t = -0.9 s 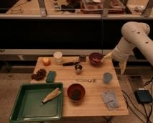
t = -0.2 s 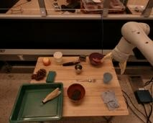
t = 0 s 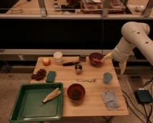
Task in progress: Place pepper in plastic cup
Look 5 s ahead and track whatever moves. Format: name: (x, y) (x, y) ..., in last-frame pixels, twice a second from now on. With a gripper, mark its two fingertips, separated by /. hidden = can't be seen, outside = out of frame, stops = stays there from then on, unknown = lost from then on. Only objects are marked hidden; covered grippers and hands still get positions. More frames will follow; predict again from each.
robot's right gripper: (119, 73)/(102, 62) (119, 73)/(102, 62) (119, 73)/(102, 62) (119, 72)/(102, 62) (114, 67)/(98, 58) (112, 65)/(98, 56) (115, 61)/(101, 52) (111, 61)/(98, 53) (107, 62)/(95, 55) (106, 63)/(93, 56) (107, 64)/(96, 58)

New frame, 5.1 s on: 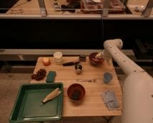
red chili pepper: (98, 60) (98, 60) (98, 61) (99, 58) (102, 53) (108, 57) (114, 65) (117, 69) (117, 73) (115, 73) (113, 75)
robot's right gripper: (108, 64)/(96, 57) (106, 64)/(98, 59) (102, 62)/(101, 61) (103, 59)/(101, 58) (105, 52)/(103, 51) (113, 57)/(110, 56) (120, 64)/(118, 64) (122, 68)/(120, 68) (123, 71)/(120, 70) (120, 72)/(118, 72) (118, 74)/(115, 73)

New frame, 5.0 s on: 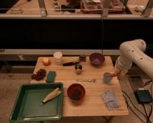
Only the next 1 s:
robot's right gripper: (118, 74)/(115, 73) (120, 74)/(111, 73) (122, 74)/(109, 73)

